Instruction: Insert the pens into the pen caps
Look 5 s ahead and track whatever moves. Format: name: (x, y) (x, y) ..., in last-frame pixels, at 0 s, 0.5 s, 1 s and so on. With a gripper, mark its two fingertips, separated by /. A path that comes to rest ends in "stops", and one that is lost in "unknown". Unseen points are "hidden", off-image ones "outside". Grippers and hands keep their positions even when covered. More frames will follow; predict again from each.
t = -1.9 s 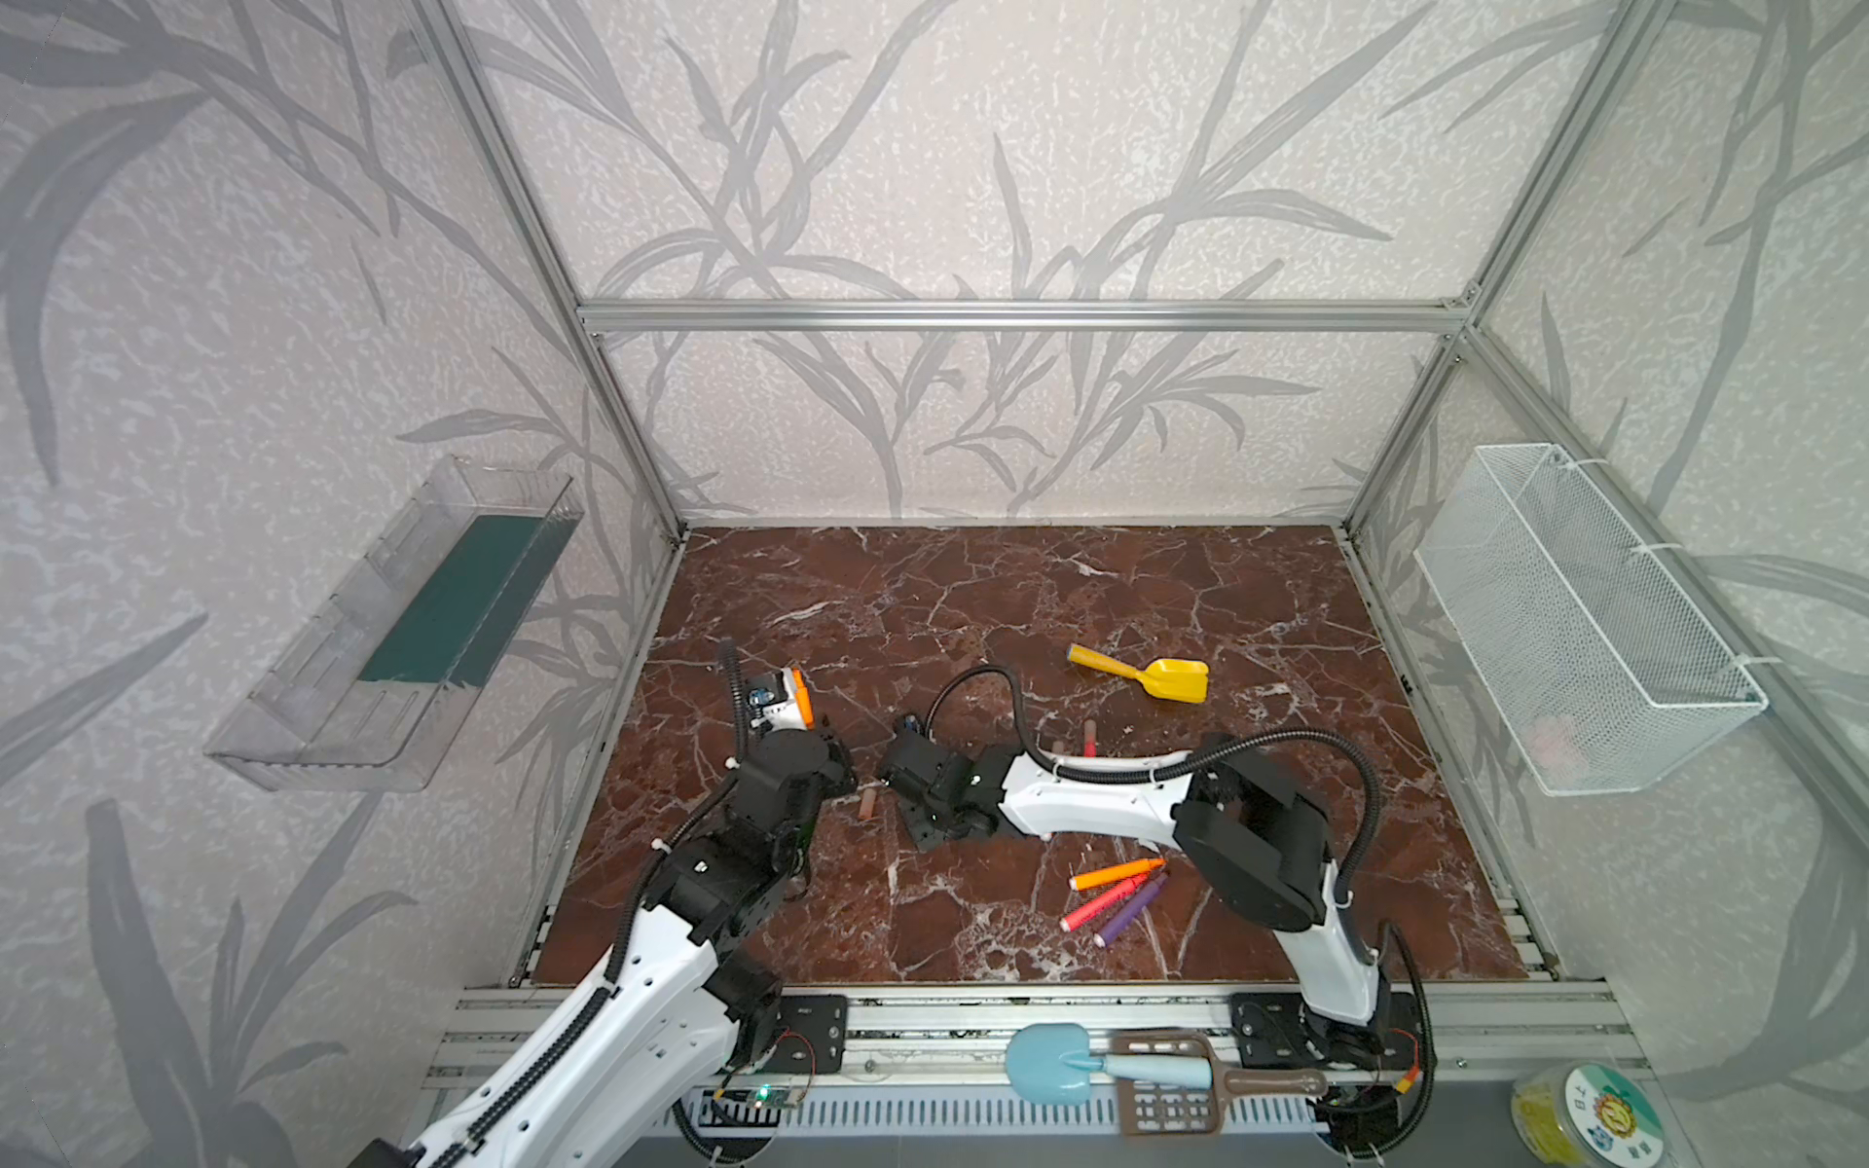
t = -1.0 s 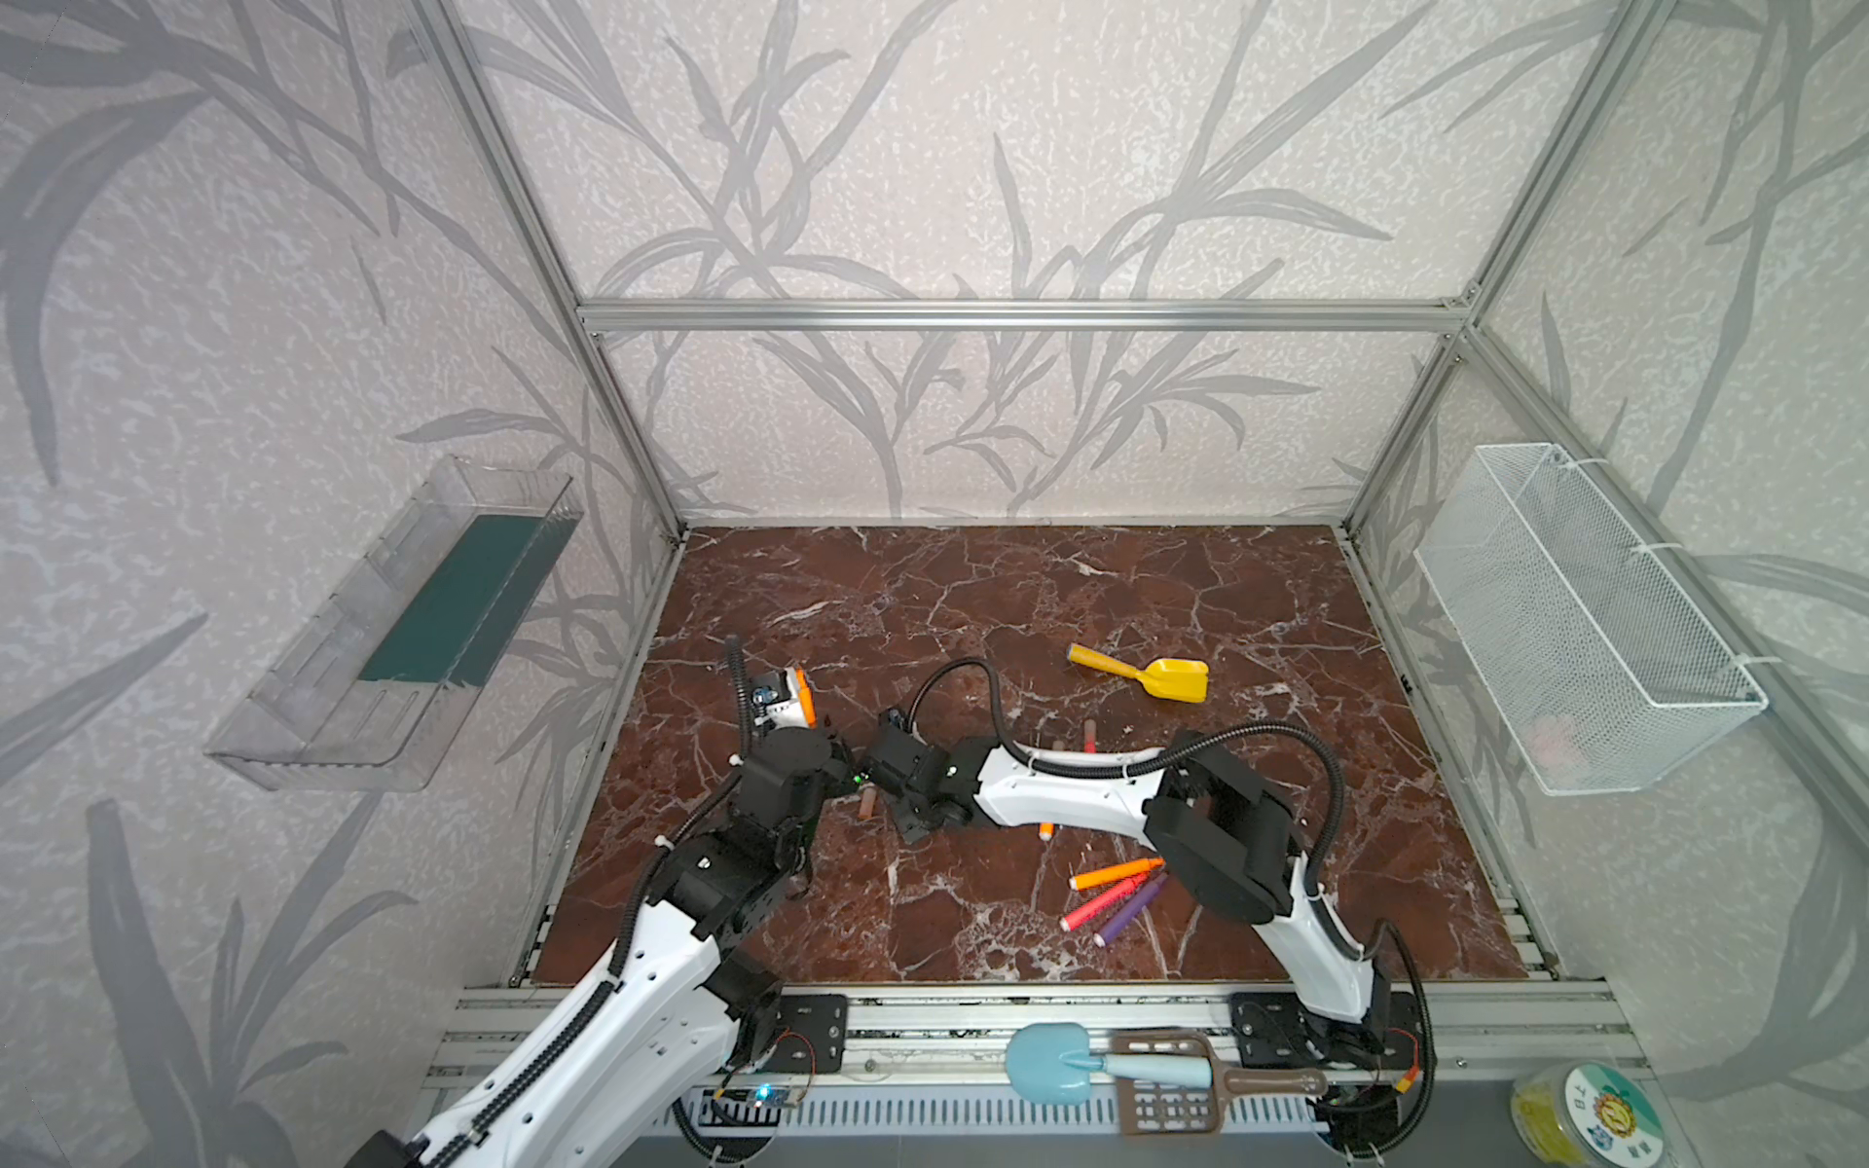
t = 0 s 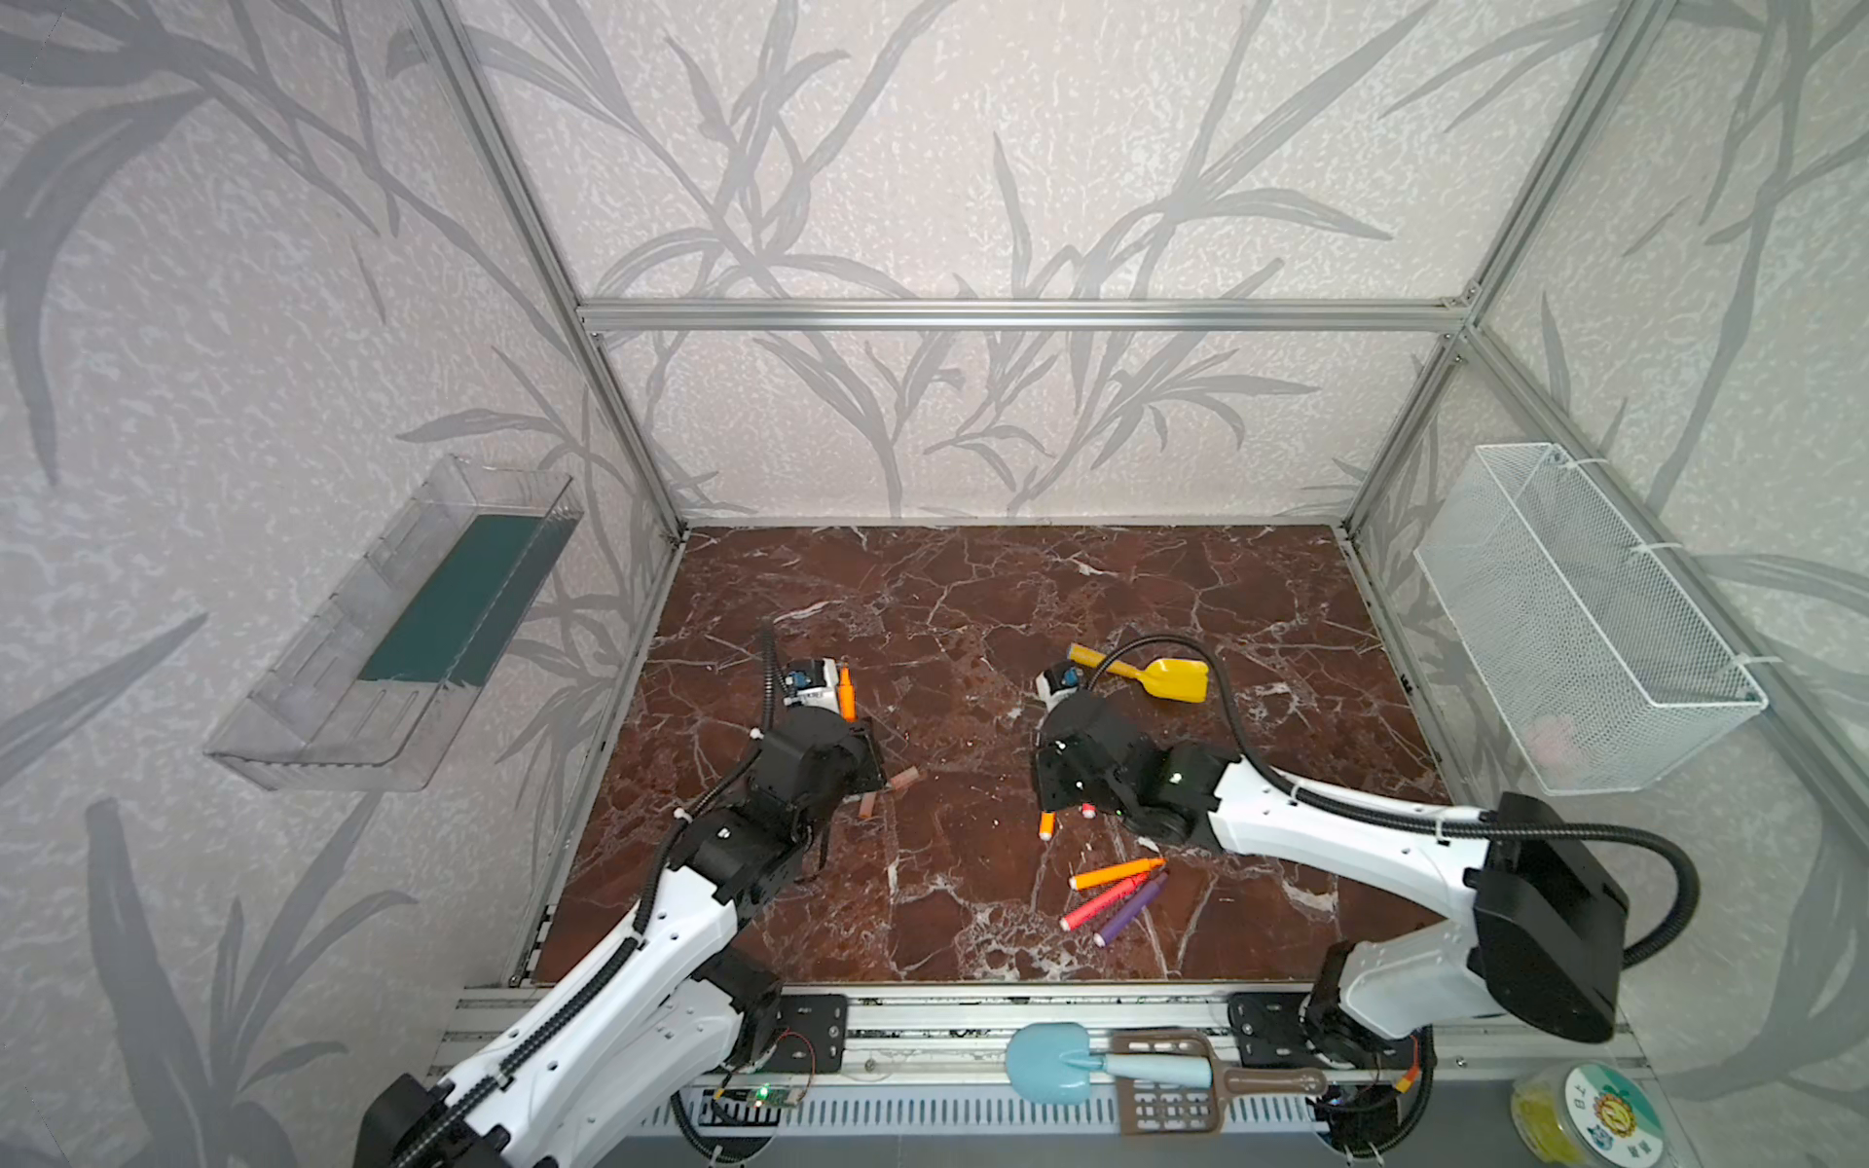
orange pen: (847, 704) (987, 800) (1068, 836) (1109, 848) (1102, 837) (1099, 830) stops
left gripper: (841, 727)/(861, 727) (972, 823)/(993, 826) (1052, 853)/(1072, 862) (1091, 863)/(1109, 874) (1085, 854)/(1105, 866) (1081, 850)/(1102, 860) stops
right gripper: (1034, 756)/(1040, 771) (1101, 742)/(1101, 756) (1128, 752)/(1122, 765) (1135, 763)/(1126, 775) (1131, 767)/(1122, 779) (1128, 768)/(1119, 780) (1127, 768)/(1118, 780) (1127, 768)/(1118, 780) (1127, 766)/(1118, 778) (1120, 770)/(1111, 782) (1113, 773)/(1104, 785)

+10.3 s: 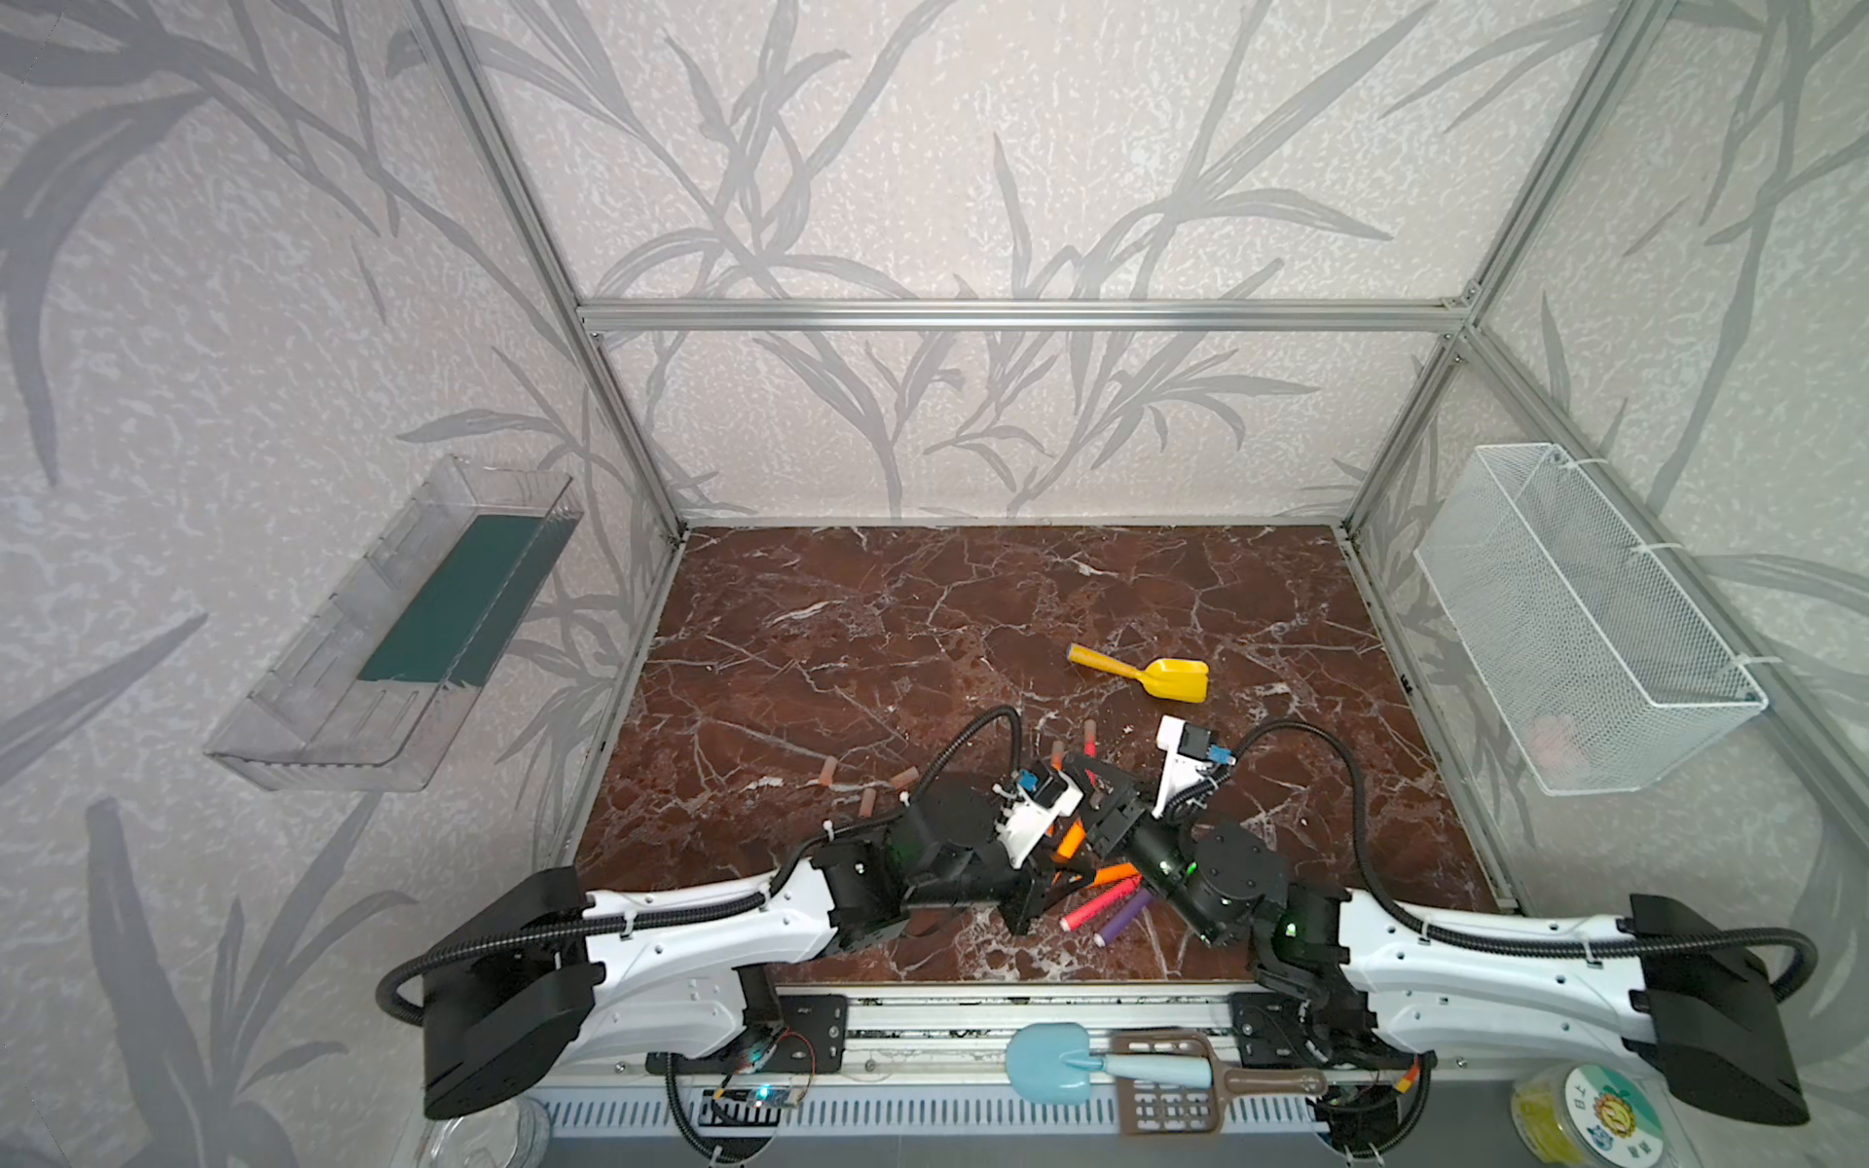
orange pen: (1072, 835) (1060, 834) (1049, 833) (1030, 835) (1010, 831) (996, 808) (961, 782) (896, 774) stops
orange pen: (1116, 873) (1116, 873) (1116, 873) (1116, 873) (1116, 873) (1116, 873) (1116, 873) (1116, 873) (1116, 861) (1119, 841) (1123, 821)
translucent pen cap: (1089, 800) (1075, 798) (1060, 796) (1051, 794) hidden (1003, 772) (973, 749) (908, 736) stops
translucent pen cap: (902, 780) (902, 780) (902, 780) (902, 780) (902, 780) (902, 780) (902, 779) (882, 772) (856, 768) stops
left gripper: (1054, 850)/(1075, 861) (1021, 832)/(1048, 837) (987, 814)/(1021, 812) (928, 805)/(964, 798) (874, 811)/(906, 809) (907, 819)/(938, 827) (970, 827)/(996, 842) (1079, 832)/(1096, 861) (1118, 844)/(1127, 870) (1116, 832)/(1128, 854) (1115, 821)/(1129, 837)
right gripper: (1092, 788)/(1083, 803) (1080, 788)/(1068, 799) (1068, 788)/(1052, 794) (1045, 790)/(1027, 794) (1023, 785)/(1005, 790) (1032, 766)/(1012, 775) (1051, 743)/(1035, 764) (1154, 727)/(1143, 754) (1209, 730)/(1194, 759) stops

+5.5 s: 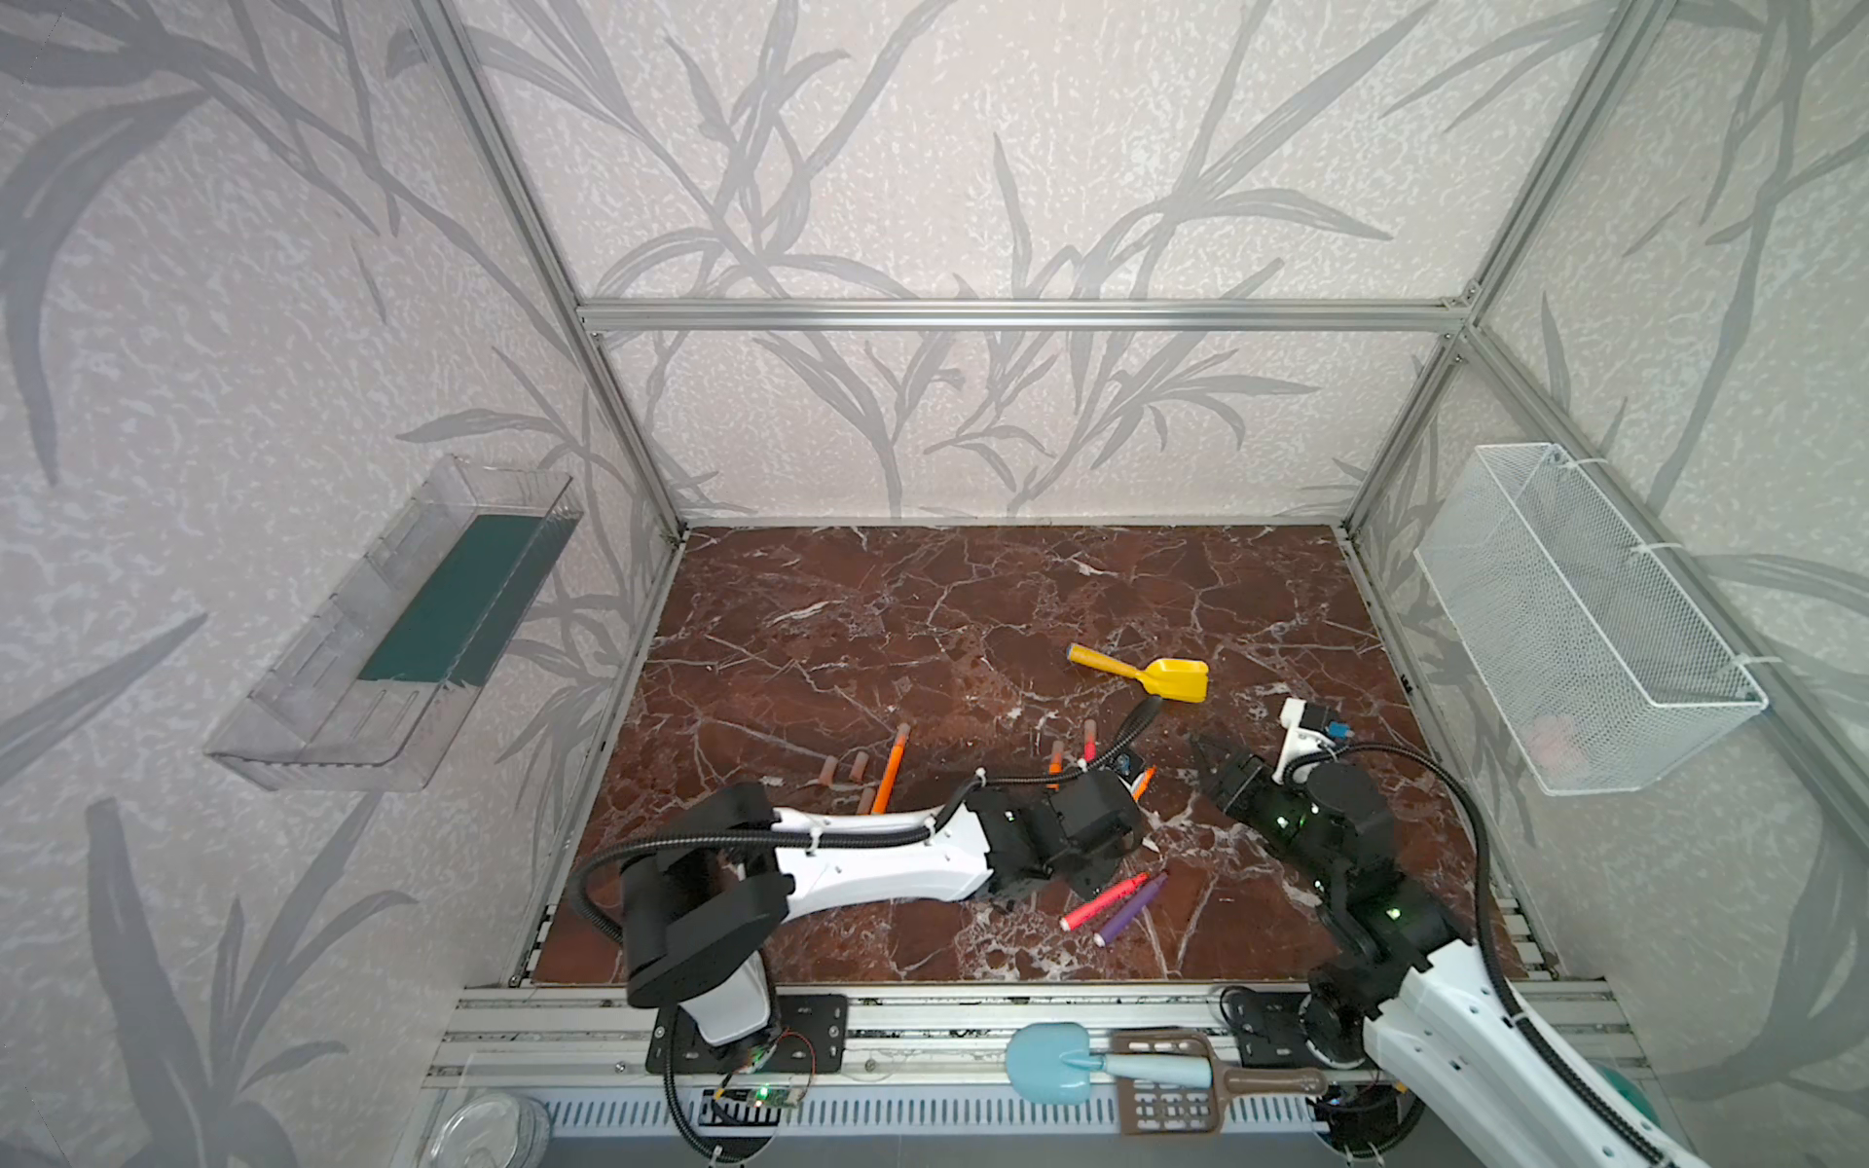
orange pen: (1127, 800) (1118, 794) (1118, 792) (1118, 795) (1117, 799) (1114, 800) (1037, 755) (849, 690) (758, 711) (740, 718) (741, 718)
left gripper: (1113, 809)/(1130, 821) (1095, 818)/(1113, 829) (1091, 820)/(1108, 831) (1091, 824)/(1109, 836) (1092, 825)/(1110, 836) (1091, 822)/(1110, 834) (1019, 777)/(1040, 784) (844, 712)/(864, 709) (760, 734)/(780, 725) (743, 741)/(763, 732) (744, 742)/(765, 733)
right gripper: (1221, 748)/(1203, 780) (1177, 756)/(1183, 800) (1158, 769)/(1158, 808) (1147, 776)/(1142, 812) (1138, 784)/(1130, 815) (1130, 788)/(1123, 818) (1111, 780)/(1110, 813) (1049, 772)/(1063, 812) (928, 781)/(943, 822) (860, 787)/(877, 823) (843, 788)/(860, 821)

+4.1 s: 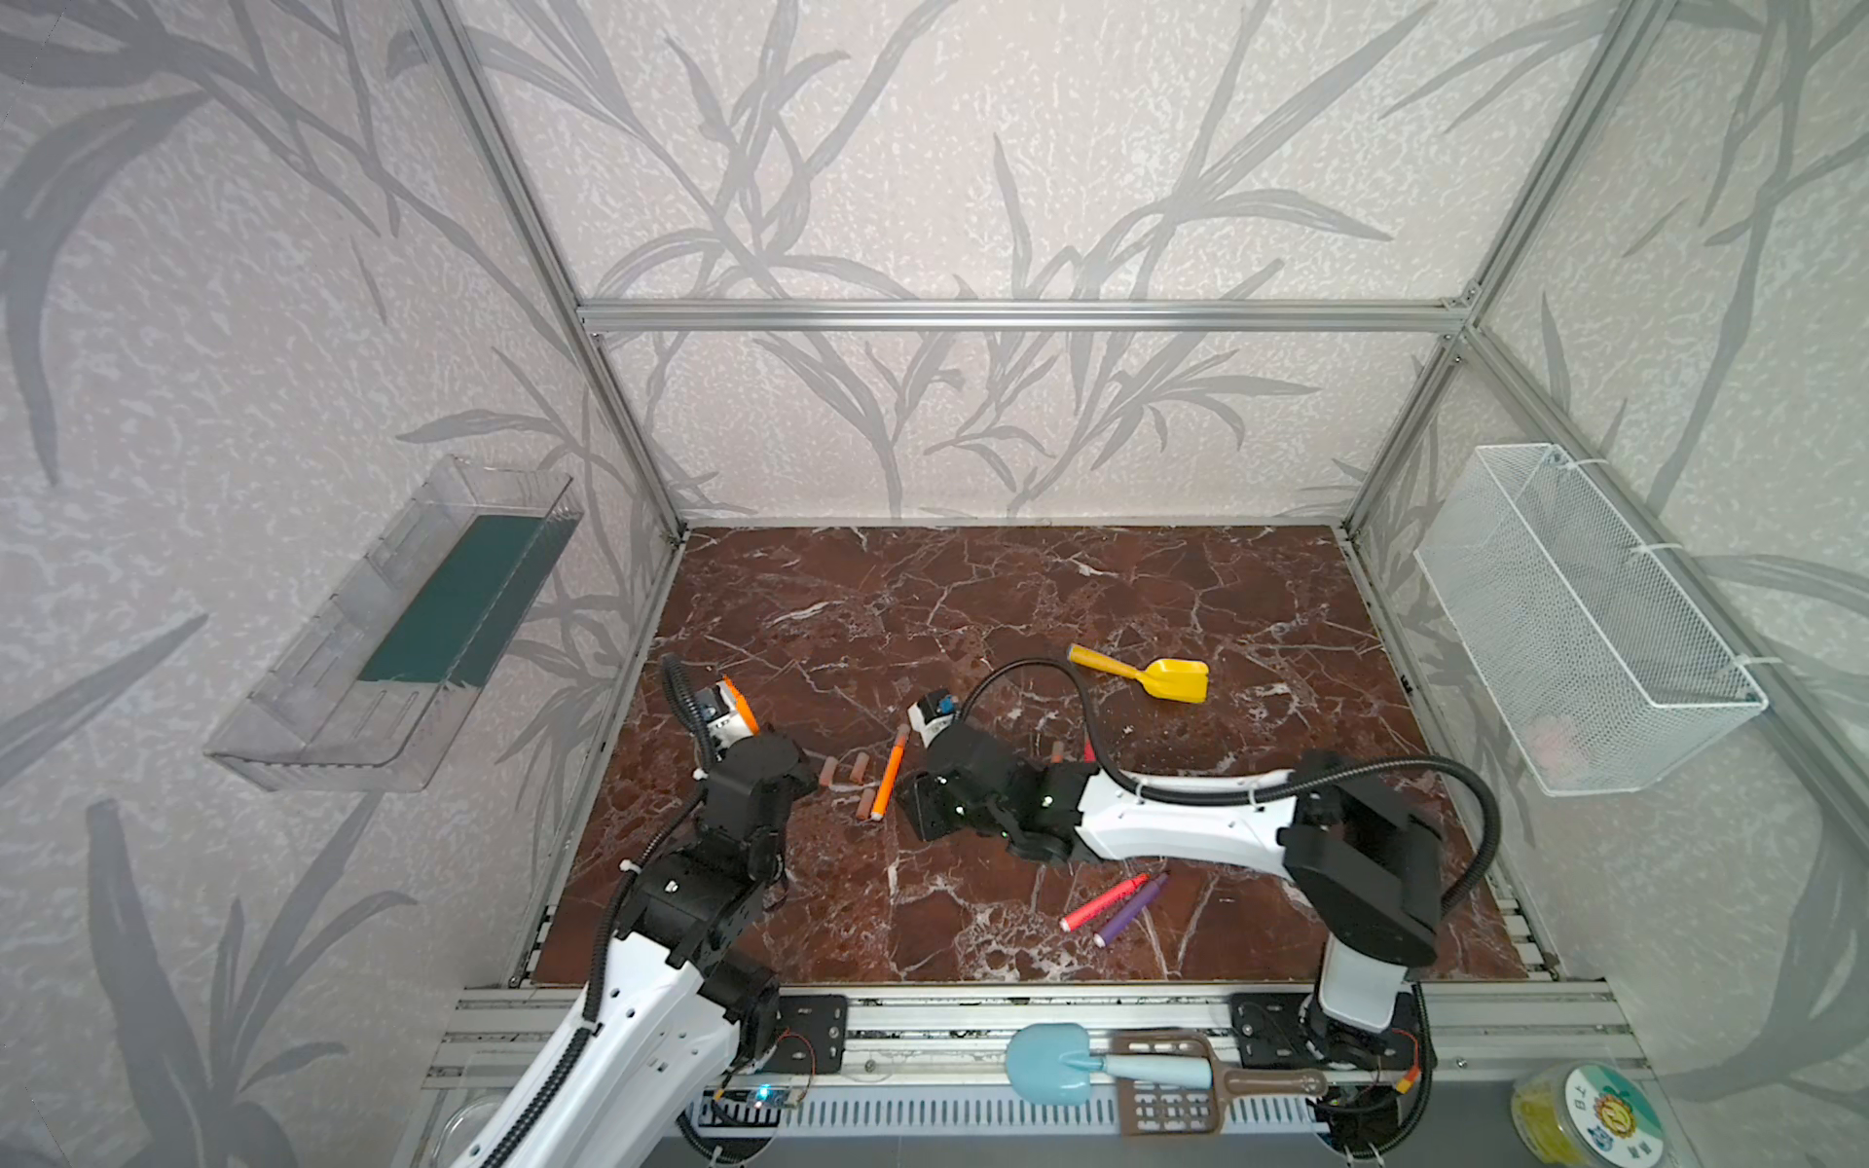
orange pen: (888, 774) (888, 774) (888, 774) (888, 774) (888, 774) (893, 770) hidden hidden hidden (1033, 687) (1037, 686)
orange pen: (745, 715) (739, 718) (742, 718) (739, 718) (739, 718) (739, 718) (751, 715) (771, 709) (791, 704) (925, 770) (1016, 814)
translucent pen cap: (900, 736) (900, 736) (900, 736) (900, 736) (900, 736) (898, 734) hidden hidden hidden (1007, 661) (1010, 660)
left gripper: (748, 739)/(768, 730) (742, 742)/(762, 733) (745, 742)/(765, 733) (742, 742)/(762, 733) (742, 742)/(762, 733) (742, 742)/(762, 733) (753, 739)/(774, 731) (772, 734)/(793, 728) (791, 730)/(812, 724) (914, 793)/(936, 792) (1001, 836)/(1024, 840)
right gripper: (902, 783)/(917, 823) (850, 788)/(867, 823) (841, 788)/(859, 821) (826, 777)/(850, 809) (824, 777)/(844, 801) (823, 778)/(839, 795) (857, 770)/(870, 784) (912, 753)/(923, 767) (967, 736)/(975, 750) (1072, 734)/(1073, 749) (1122, 735)/(1118, 749)

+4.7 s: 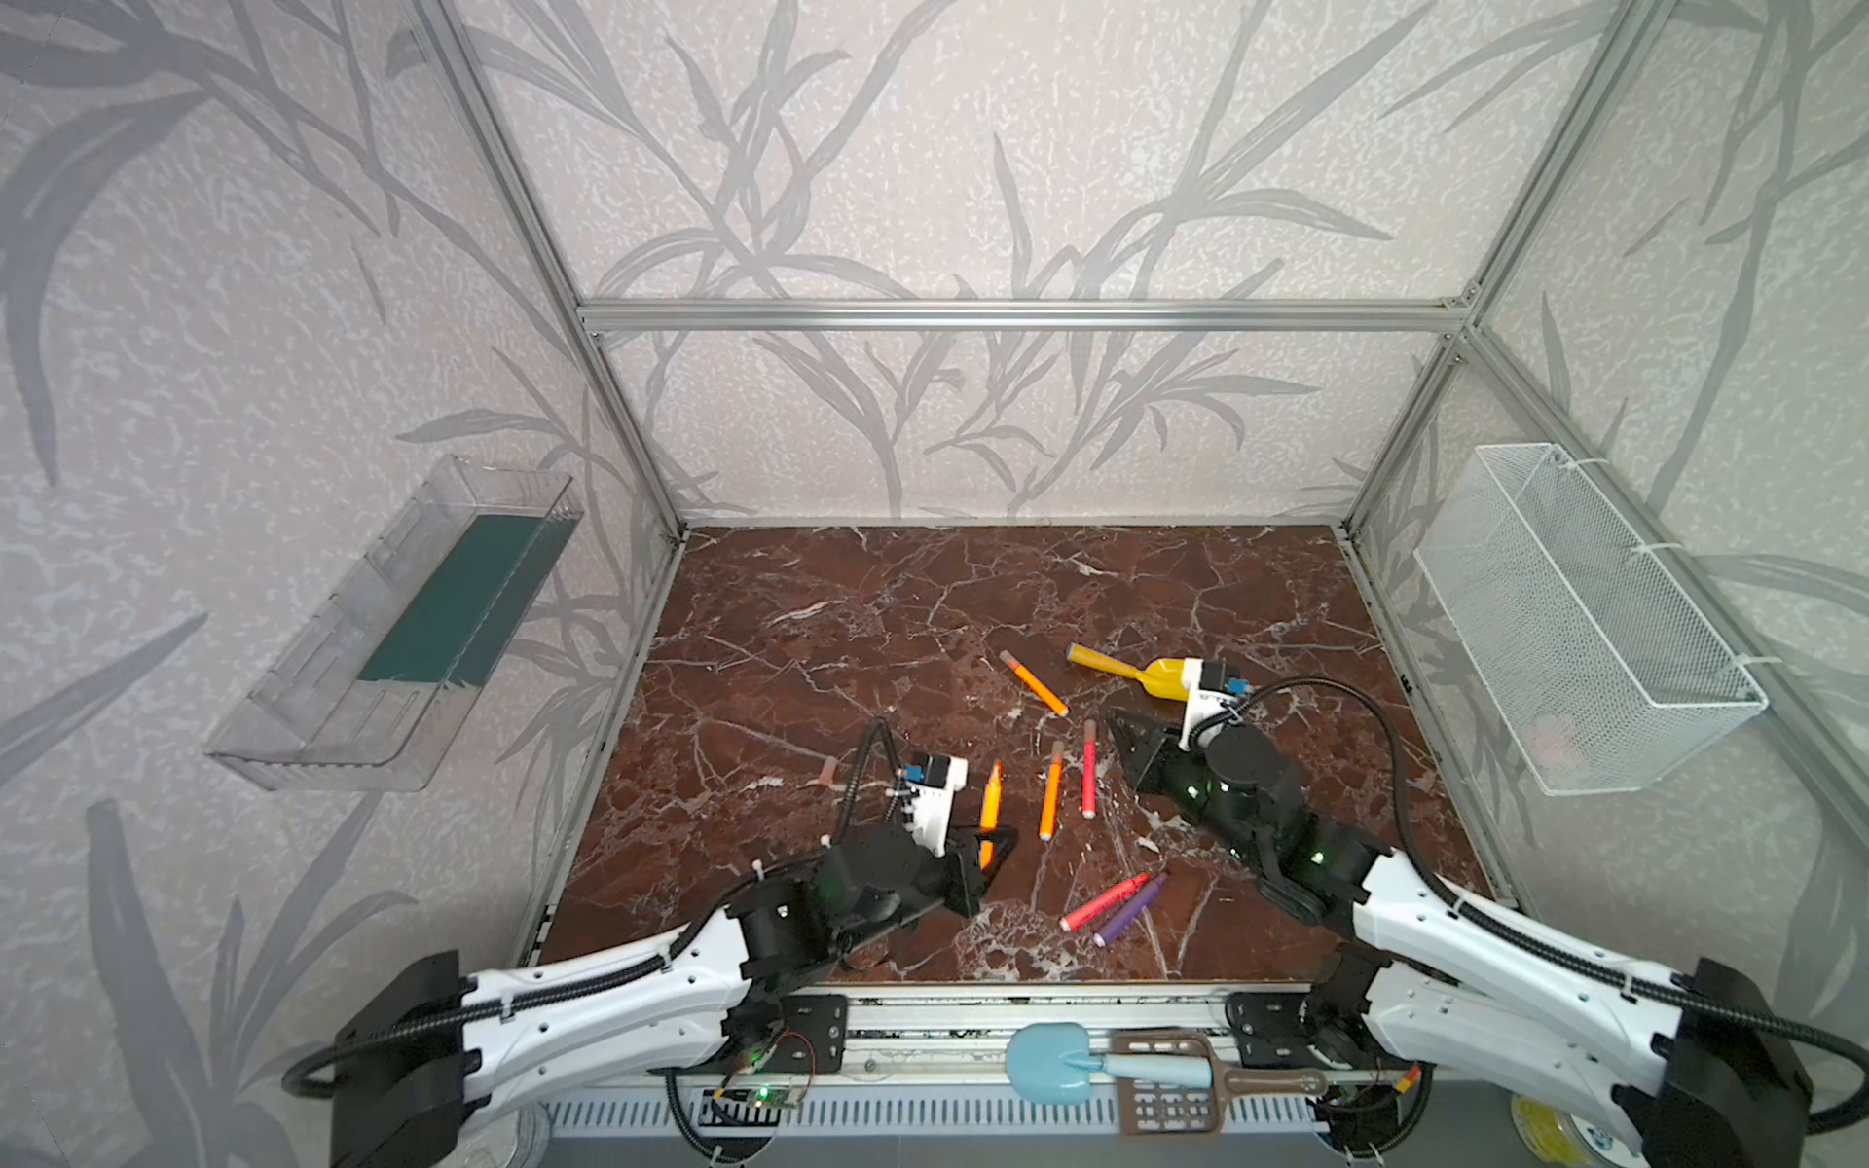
orange pen: (990, 812) (1034, 816) (1078, 821) (1104, 823) (1104, 821) (1104, 818) (1094, 808) (1078, 792) (1086, 807) (1099, 835) (1103, 839)
translucent pen cap: hidden hidden hidden (1132, 758) (1130, 762) (1128, 766) (1113, 774) (1088, 784) (1116, 771) (1113, 770) (1117, 790)
left gripper: (975, 832)/(999, 835) (1018, 839)/(1042, 843) (1061, 846)/(1084, 851) (1087, 848)/(1110, 854) (1088, 845)/(1110, 851) (1089, 842)/(1110, 848) (1080, 831)/(1100, 837) (1063, 815)/(1084, 821) (1067, 833)/(1087, 841) (1083, 847)/(1103, 858) (1089, 847)/(1109, 859)
right gripper: (1118, 730)/(1116, 745) (1125, 738)/(1120, 751) (1132, 746)/(1125, 758) (1135, 752)/(1126, 764) (1133, 756)/(1124, 768) (1131, 760)/(1122, 772) (1116, 768)/(1107, 780) (1091, 778)/(1083, 789) (1119, 763)/(1110, 777) stops

